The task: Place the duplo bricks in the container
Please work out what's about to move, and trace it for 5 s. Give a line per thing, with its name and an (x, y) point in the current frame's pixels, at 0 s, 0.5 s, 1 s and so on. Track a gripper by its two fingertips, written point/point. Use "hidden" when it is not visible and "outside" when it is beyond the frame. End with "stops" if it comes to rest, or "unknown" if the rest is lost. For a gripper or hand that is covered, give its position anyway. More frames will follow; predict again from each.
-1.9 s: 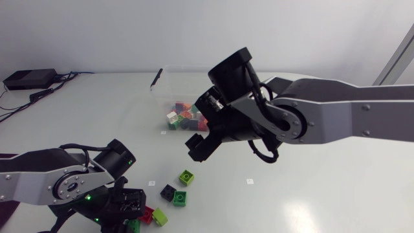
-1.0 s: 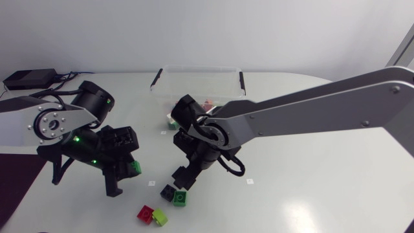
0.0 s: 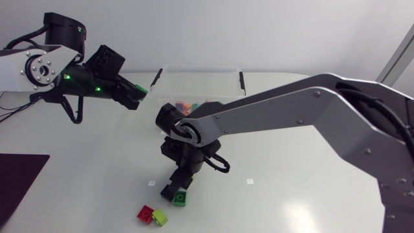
green duplo brick: (140, 91) (156, 72) (185, 100) (196, 109) stops
lime duplo brick: (188, 177) hidden (217, 86) (215, 70) (210, 69) (207, 86) (201, 116) stops
red duplo brick: (146, 214) (146, 214) (146, 214) (146, 214) (146, 214) (146, 214) (146, 214) (146, 214) (145, 214) (142, 206) (140, 166)
robot's left gripper: (140, 92)/(146, 97) (154, 73)/(161, 77) (168, 78)/(181, 86) (165, 89)/(181, 106) (155, 133)/(160, 161) (145, 166)/(138, 198) (143, 199)/(128, 232) (151, 200)/(137, 231) (151, 211)/(142, 232) (142, 208)/(138, 220) (144, 165)/(143, 176)
robot's right gripper: (183, 187)/(191, 176) (194, 163)/(200, 156) (208, 110)/(216, 105) (210, 66)/(218, 64) (207, 71)/(215, 69) (200, 76)/(217, 72) (206, 63)/(229, 58) (216, 64)/(244, 58) (217, 85)/(244, 75) (192, 157)/(211, 131) (188, 202)/(199, 174)

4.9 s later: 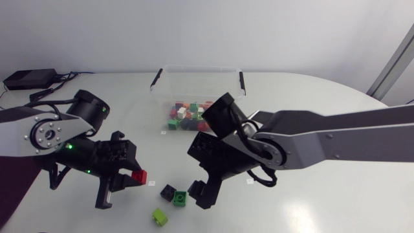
red duplo brick: (139, 176) (145, 128) (148, 96) (150, 78) (155, 75) (167, 98) (174, 104) stops
green duplo brick: (180, 199) (180, 199) (180, 199) (180, 199) hidden (188, 172) (198, 123) (207, 83) (212, 77) (209, 99) (208, 112)
robot's left gripper: (142, 177)/(140, 188) (148, 131)/(150, 140) (148, 93)/(152, 99) (149, 78)/(154, 83) (152, 76)/(158, 80) (165, 78)/(174, 83) (146, 72)/(165, 86) (150, 154)/(154, 185) (155, 192)/(147, 229) (162, 199)/(150, 232) (163, 210)/(155, 227)
robot's right gripper: (189, 196)/(202, 169) (181, 213)/(191, 184) (179, 214)/(186, 185) (179, 213)/(184, 191) (180, 211)/(182, 200) (187, 188)/(190, 177) (200, 130)/(205, 122) (206, 87)/(213, 81) (210, 77)/(217, 74) (205, 79)/(222, 72) (205, 84)/(227, 73)

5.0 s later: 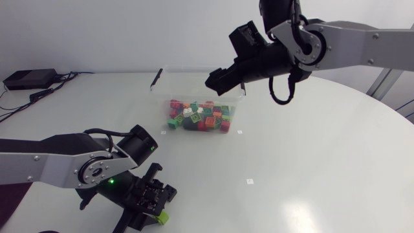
lime duplo brick: (161, 216) (150, 210) (141, 183) (137, 147) (134, 111) (143, 82) (162, 76) (173, 104) (179, 119) stops
robot's left gripper: (163, 211)/(155, 226) (151, 211)/(147, 220) (139, 184)/(137, 192) (137, 147)/(138, 154) (131, 108)/(133, 113) (138, 79)/(141, 82) (165, 69)/(168, 72) (169, 72)/(175, 77) (153, 74)/(166, 90) (130, 100)/(143, 119) (118, 139)/(129, 161)
robot's right gripper: (204, 87)/(226, 76) (191, 138)/(212, 121) (177, 184)/(196, 161) (168, 198)/(186, 173) (163, 203)/(178, 179) (168, 198)/(177, 184) (168, 187)/(174, 178) (181, 145)/(188, 137) (208, 100)/(216, 95) (210, 77)/(218, 74) (206, 81)/(215, 77)

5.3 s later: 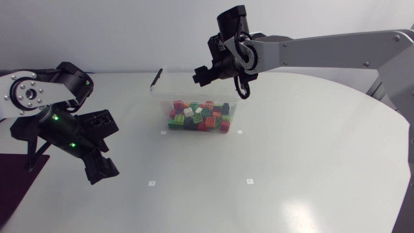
black duplo brick: (225, 109) (217, 110) stops
green duplo brick: hidden hidden hidden hidden hidden hidden (148, 85) hidden (172, 117) stops
robot's left gripper: (108, 154)/(118, 179) (101, 197)/outside (99, 223)/outside (95, 232)/outside (119, 198)/(121, 209) (150, 120)/(156, 128) (146, 77)/(156, 83) (162, 69)/(173, 75) (165, 69)/(182, 77) (137, 50)/(163, 59) (55, 10)/(96, 18)
robot's right gripper: (201, 79)/(220, 72) (210, 74)/(236, 66) (229, 77)/(258, 68) (260, 81)/(292, 71) (295, 99)/(330, 92) (309, 115)/(347, 109) (322, 123)/(363, 117) (326, 137)/(368, 130) (329, 143)/(373, 138) (334, 142)/(379, 138) (336, 141)/(379, 140)

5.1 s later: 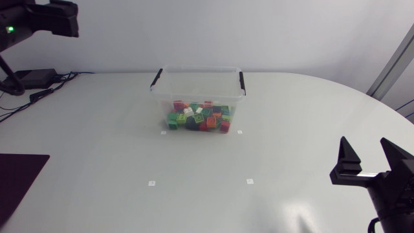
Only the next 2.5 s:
robot's left gripper: (35, 4)/(81, 12) outside outside outside (10, 122)/(57, 127) (53, 144)/(89, 147)
robot's right gripper: (337, 140)/(378, 141) (341, 139)/(382, 143) (344, 140)/(381, 146) (341, 140)/(378, 145) (334, 141)/(370, 144) (326, 143)/(361, 144)

